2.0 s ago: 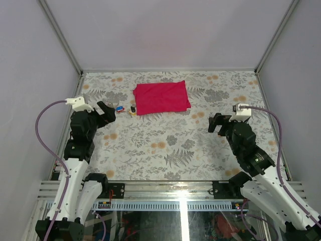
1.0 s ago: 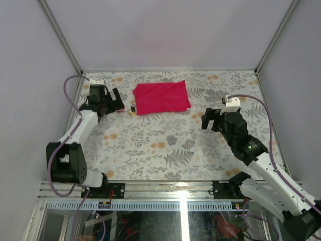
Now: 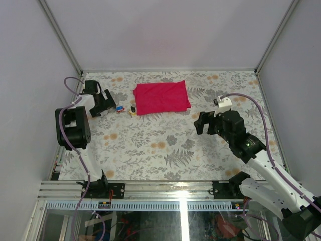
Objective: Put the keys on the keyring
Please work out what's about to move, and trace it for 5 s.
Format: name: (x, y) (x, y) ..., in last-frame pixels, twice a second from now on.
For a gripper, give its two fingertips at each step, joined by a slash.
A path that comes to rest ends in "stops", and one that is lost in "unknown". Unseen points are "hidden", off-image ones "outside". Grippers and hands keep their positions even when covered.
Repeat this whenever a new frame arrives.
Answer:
metal keyring with blue and red tagged keys: (112, 107) (112, 107) (115, 118) (116, 122) hidden (113, 122) (119, 122) (139, 129) (153, 136) (158, 139) (158, 140)
robot's left gripper: (100, 114)/(113, 106) (100, 116)/(113, 107) (109, 130)/(122, 121) (129, 137)/(143, 131) (112, 124)/(125, 116) (108, 128)/(121, 119) (119, 132)/(133, 125) (150, 137)/(165, 132) (168, 139)/(184, 138) (145, 130)/(161, 128) (131, 123)/(148, 122)
robot's right gripper: (195, 123)/(211, 119) (194, 124)/(211, 120) (194, 125)/(210, 121) (192, 126)/(208, 122) (192, 127)/(208, 123) (193, 127)/(209, 123) (193, 126)/(209, 122) (194, 124)/(211, 121) (202, 122)/(219, 121) (195, 129)/(210, 126) (171, 143)/(178, 142)

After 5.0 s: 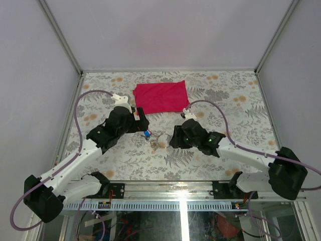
metal keyring with blue and red tagged keys: (158, 140) (158, 140) (158, 140) (158, 140) (156, 138) (159, 141) (162, 144) (165, 140) (166, 136) stops
robot's left gripper: (131, 123)/(148, 121) (126, 127)/(144, 128) (126, 127)/(143, 129) (126, 126)/(143, 128) (126, 127)/(143, 129) (127, 125)/(143, 128) (137, 120)/(149, 132) (152, 121)/(159, 132) (163, 123)/(169, 131) (167, 125)/(168, 127) (167, 126)/(167, 126)
robot's right gripper: (170, 143)/(178, 143) (159, 151)/(165, 152) (155, 149)/(158, 149) (156, 150)/(158, 150) (159, 149)/(159, 149) (166, 145)/(166, 145) (168, 140)/(168, 140) (173, 136)/(173, 136) (173, 132)/(173, 132) (172, 131)/(172, 131) (175, 131)/(177, 126)

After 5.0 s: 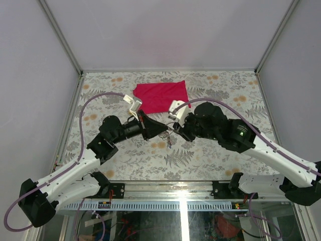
metal keyring with blue and red tagged keys: (168, 135) (167, 133) (167, 133) (166, 133) (166, 132) (166, 132) (161, 133) stops
robot's left gripper: (167, 126)/(168, 126) (167, 125)/(167, 125) (167, 125)/(167, 126) (166, 126)/(166, 126) (165, 125)/(166, 127) (155, 114)/(162, 124) (151, 111)/(160, 124) (153, 113)/(162, 127) (158, 117)/(167, 133) (160, 119)/(166, 130) (164, 125)/(165, 128)
robot's right gripper: (174, 131)/(176, 127) (175, 135)/(179, 127) (171, 133)/(174, 127) (170, 130)/(171, 127) (170, 129)/(170, 129) (173, 127)/(173, 127) (168, 127)/(168, 127) (170, 125)/(170, 125) (167, 127)/(167, 127) stops

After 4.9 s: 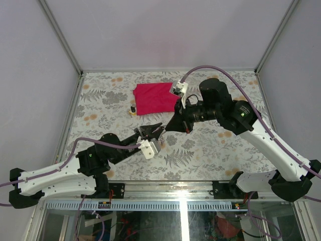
robot's right gripper: (166, 128)/(166, 128) (166, 128)/(166, 128) (165, 128)/(165, 128) (166, 128)/(166, 128) (166, 127)/(166, 127) (166, 127)/(166, 127) (166, 126)/(166, 126) (166, 127)/(166, 127) (166, 127)/(166, 127) (166, 128)/(166, 127) (178, 121)/(182, 114)

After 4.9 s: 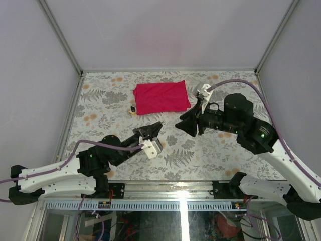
metal keyring with blue and red tagged keys: (158, 133) (157, 130) (153, 130) (144, 130) (142, 130) (142, 130) (143, 130) (143, 130) (141, 130) stops
key with black tag: (132, 109) (132, 109) (132, 109) hidden hidden hidden hidden hidden hidden (162, 141) (162, 141)
key with yellow tag: (132, 113) (132, 113) (132, 113) (132, 113) (132, 113) (132, 113) (132, 115) (130, 117) hidden hidden (119, 126)
robot's left gripper: (162, 124)/(162, 125) (162, 121)/(162, 122) (157, 125)/(158, 126) (150, 119)/(151, 120) (148, 120)/(148, 120) (148, 119)/(148, 120) (148, 120)/(149, 120) (148, 120)/(148, 121) stops
robot's right gripper: (176, 124)/(180, 117) (181, 114)/(189, 111) (169, 113)/(175, 111) (136, 110)/(141, 109) (124, 111)/(128, 109) (126, 110)/(130, 109) (128, 110)/(132, 108) (128, 116)/(130, 114) (144, 131)/(145, 130) (162, 142)/(165, 139) (159, 131)/(164, 127)

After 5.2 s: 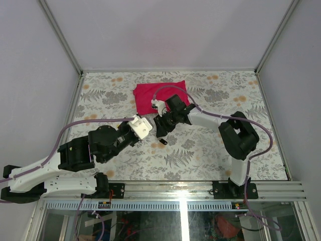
robot's right gripper: (157, 136)/(161, 132) (157, 138)/(161, 134) (158, 139)/(160, 136) (158, 139)/(160, 136) (157, 139)/(159, 136) (156, 139)/(158, 136) (156, 139)/(158, 136) (156, 140)/(158, 137) (156, 139)/(157, 138) (157, 139)/(157, 139) (158, 136)/(159, 134)

